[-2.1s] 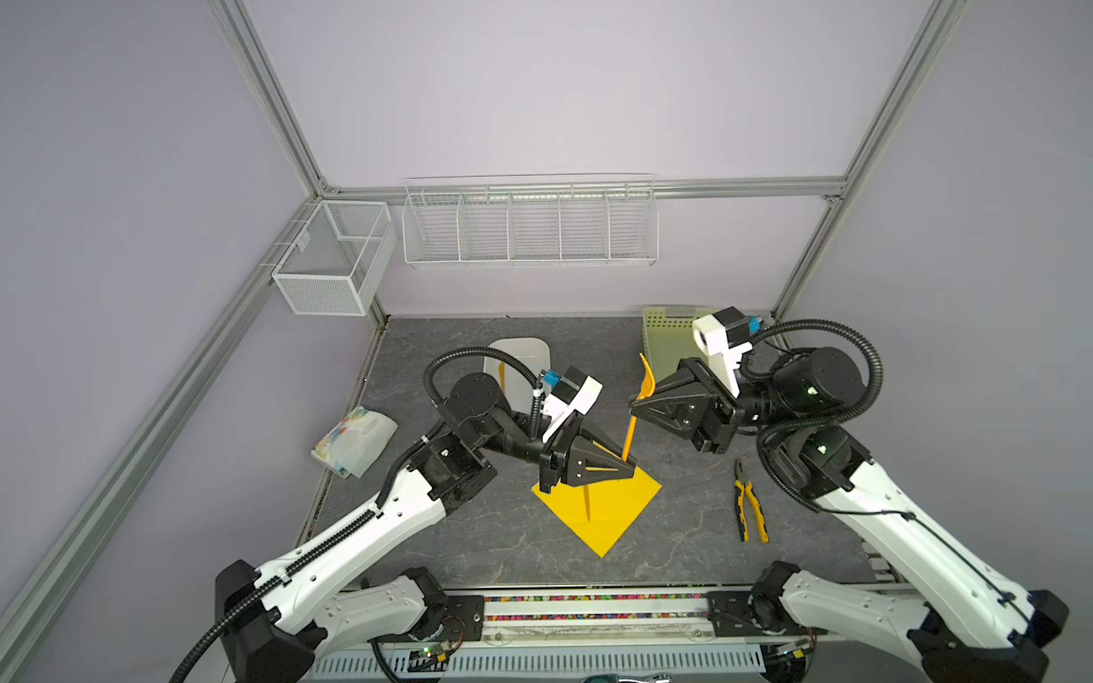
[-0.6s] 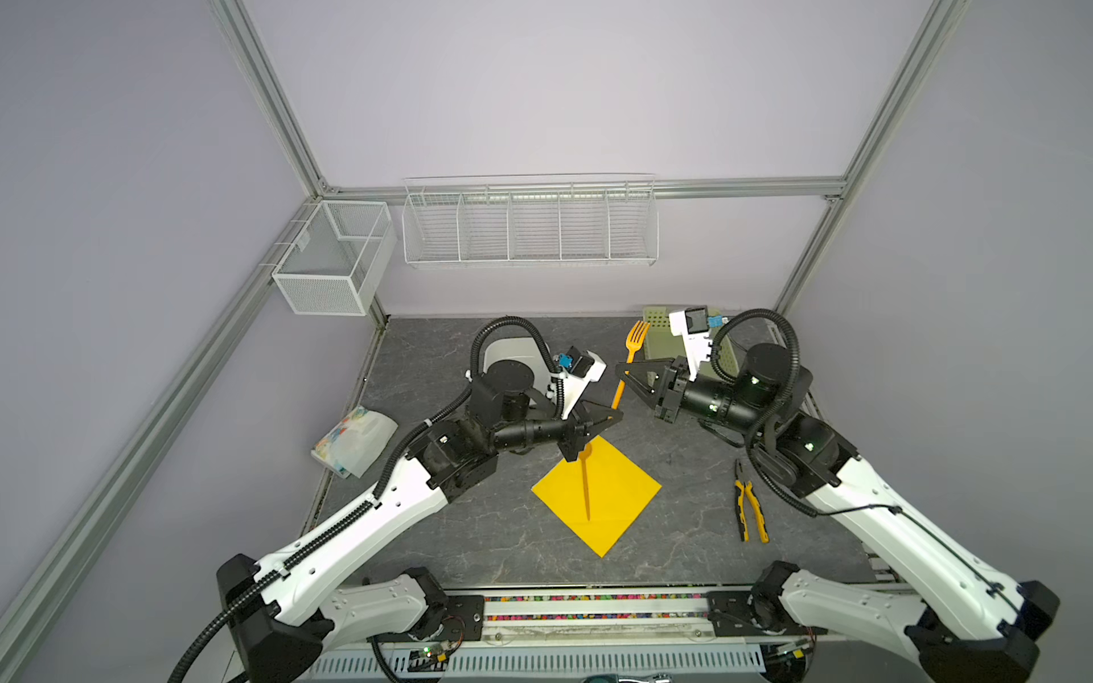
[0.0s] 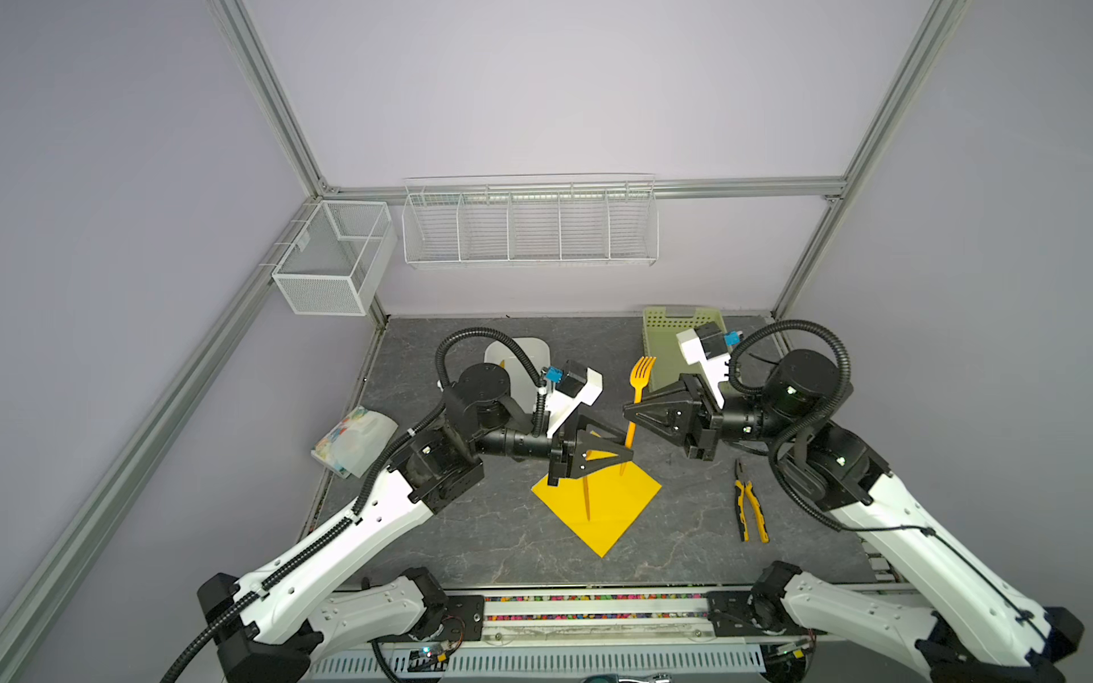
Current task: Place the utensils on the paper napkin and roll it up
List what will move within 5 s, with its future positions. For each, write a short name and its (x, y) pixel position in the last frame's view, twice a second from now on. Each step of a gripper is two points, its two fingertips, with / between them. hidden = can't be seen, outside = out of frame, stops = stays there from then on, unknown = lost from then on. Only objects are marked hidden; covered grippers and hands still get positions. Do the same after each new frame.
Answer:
orange plastic fork: (635, 400) (640, 405) (641, 401) (629, 385) (613, 374) (611, 374) (610, 374) (610, 374) (611, 376) (609, 395) (601, 437)
left gripper: (630, 442)/(632, 456) (634, 455)/(634, 465) (633, 451)/(633, 459) (623, 427)/(622, 434) (611, 407)/(610, 414) (611, 406)/(610, 413) (611, 406)/(610, 413) (611, 406)/(610, 413) (603, 402)/(602, 409) (577, 395)/(575, 404) (534, 392)/(531, 402)
right gripper: (623, 406)/(623, 415) (627, 411)/(627, 420) (631, 406)/(630, 415) (630, 389)/(626, 399) (615, 373)/(611, 381) (608, 368)/(606, 375) (608, 366)/(606, 373) (607, 367)/(606, 373) (609, 370)/(609, 376) (607, 388)/(607, 394) (598, 428)/(598, 433)

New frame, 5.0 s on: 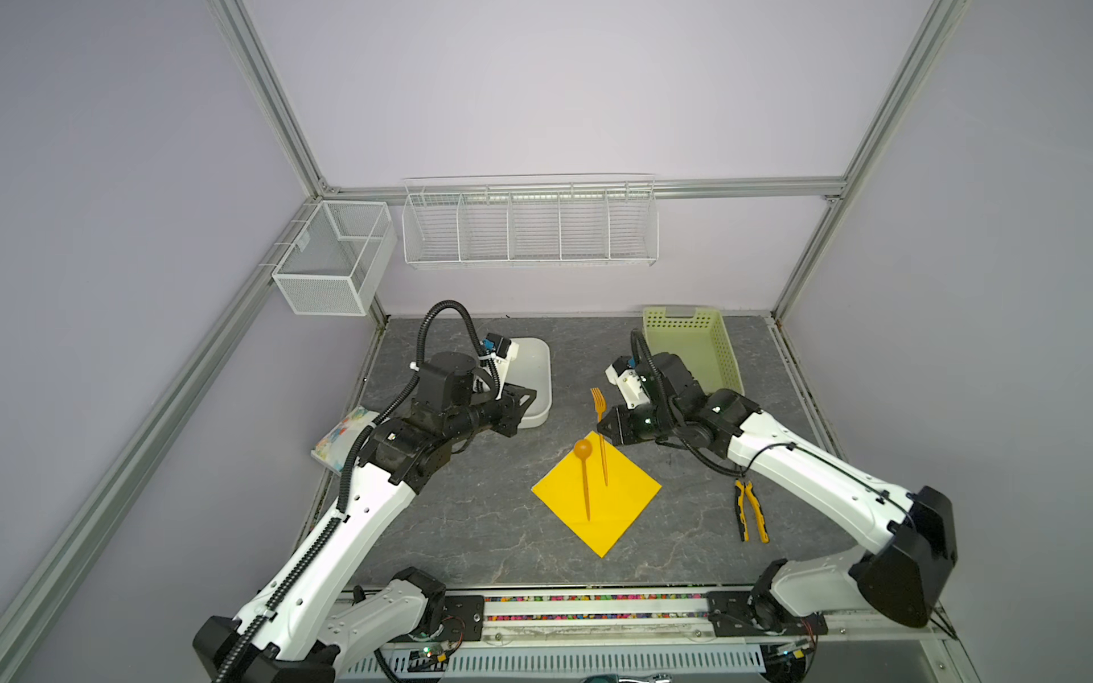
orange plastic fork: (601, 434) (598, 460) (597, 470) (598, 470) stops
left gripper: (536, 391)/(533, 401) (521, 397)/(516, 411) (515, 401)/(508, 416) (515, 401)/(508, 417) (516, 401)/(509, 417) (516, 401)/(509, 417) (511, 404)/(504, 419) (506, 408)/(499, 421) stops
right gripper: (598, 425)/(598, 430) (594, 451)/(595, 456) (593, 458)/(594, 463) (594, 459)/(595, 464) (597, 462)/(599, 469) (601, 461)/(602, 468) (600, 463)/(606, 468) (600, 466)/(609, 468) stops

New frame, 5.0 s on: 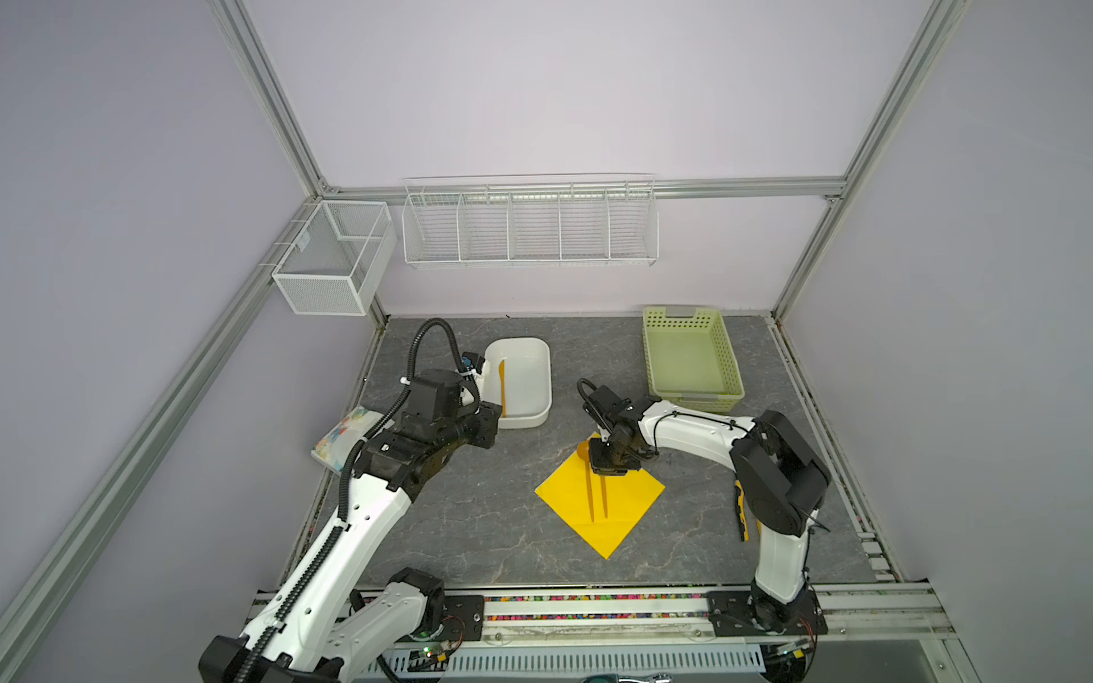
left gripper: (502, 405)/(495, 420) (501, 405)/(495, 420) (500, 405)/(495, 420) (500, 405)/(495, 420) (498, 406)/(501, 414) (500, 402)/(512, 403) (500, 394)/(515, 394) (495, 388)/(511, 388) stops
right gripper: (596, 471)/(606, 473) (595, 471)/(605, 473) (595, 473)/(605, 474) (596, 475)/(606, 476) (604, 461)/(613, 464) (622, 447)/(630, 453) (633, 440)/(642, 446) (635, 435)/(644, 441) stops

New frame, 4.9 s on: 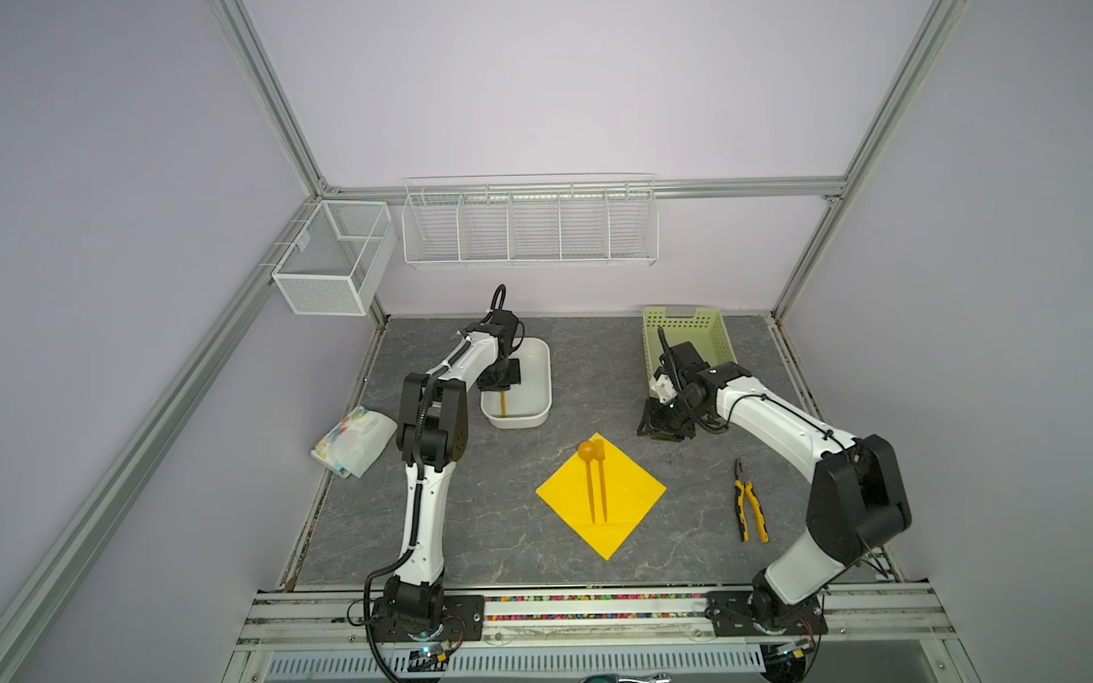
orange plastic knife: (502, 388) (509, 385) (520, 388) (549, 413) (594, 448) (615, 478) stops
left gripper: (499, 388)/(507, 388) (506, 382)/(513, 382) (517, 385)/(524, 385) (546, 408)/(553, 408) (591, 445)/(598, 445) (612, 478)/(619, 478) stops
right gripper: (637, 432)/(646, 437) (643, 429)/(651, 436) (668, 427)/(677, 433) (691, 423)/(699, 429) (697, 423)/(706, 430) stops

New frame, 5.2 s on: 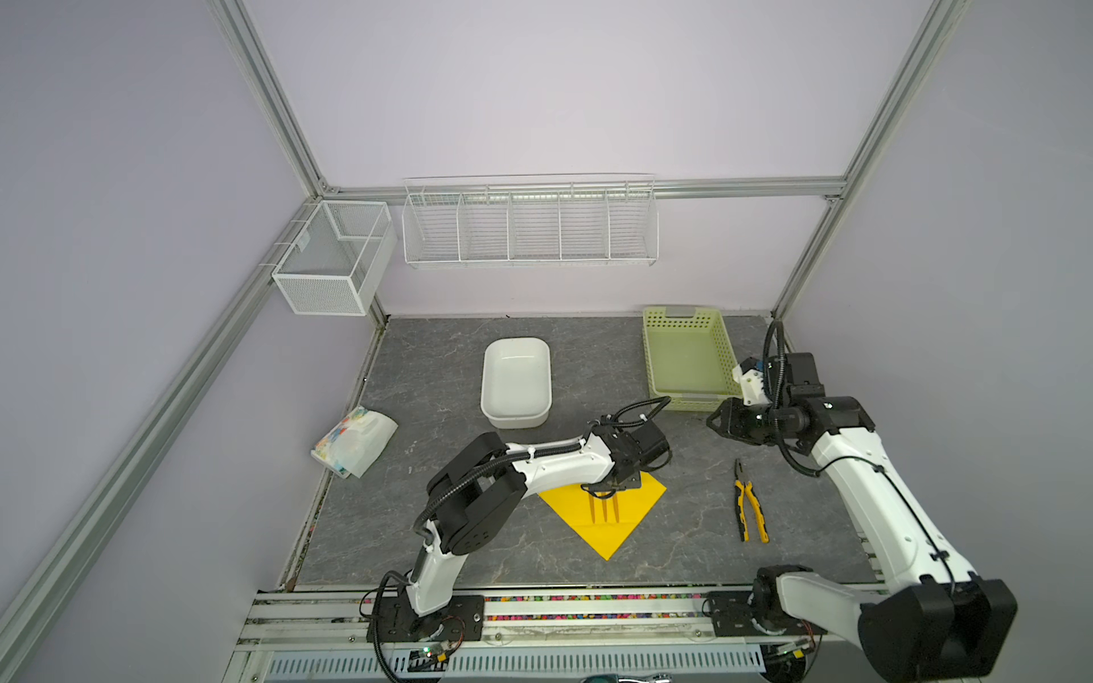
left gripper: (611, 485)/(618, 485) (611, 485)/(618, 485) (610, 487)/(620, 487) (610, 487)/(621, 487) (610, 485)/(622, 485) (611, 473)/(625, 473) (596, 461)/(610, 459) (550, 458)/(564, 454) (524, 433)/(527, 446) (519, 408)/(515, 423) (511, 406)/(506, 421)
right gripper: (705, 422)/(712, 430) (705, 422)/(712, 430) (707, 422)/(714, 430) (707, 422)/(714, 430) (707, 422)/(714, 430) (705, 422)/(712, 430) (697, 425)/(704, 434) (668, 446)/(675, 452) (639, 495)/(648, 504) (632, 531)/(642, 539) (618, 554)/(627, 561)

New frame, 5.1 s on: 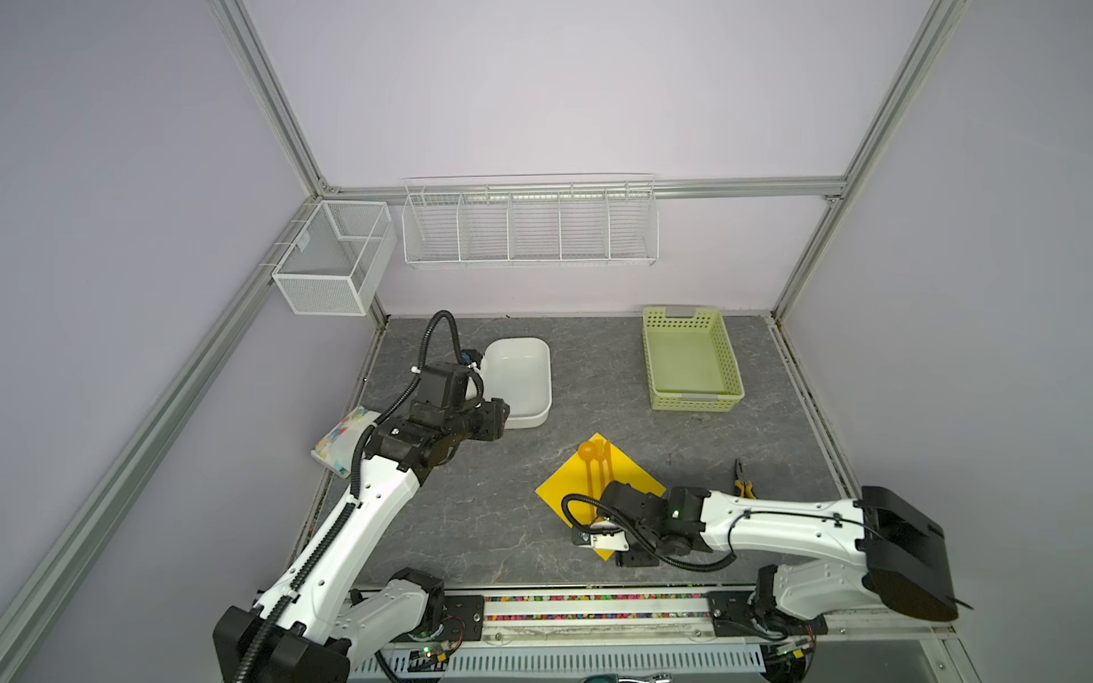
left gripper: (509, 406)/(504, 422) (508, 406)/(503, 422) (508, 407)/(503, 422) (510, 408)/(505, 423) (512, 410)/(507, 425) (536, 430)/(530, 443) (551, 465)/(546, 476) (561, 501)/(554, 510) (573, 525)/(566, 532) (582, 523)/(576, 531) (589, 519)/(582, 528)
right gripper: (615, 558)/(623, 565) (611, 560)/(618, 568) (608, 562)/(613, 570) (610, 563)/(615, 569) (611, 563)/(616, 569) (614, 555)/(619, 560) (616, 542)/(621, 547) (613, 534)/(619, 540) (610, 530)/(615, 535) stops

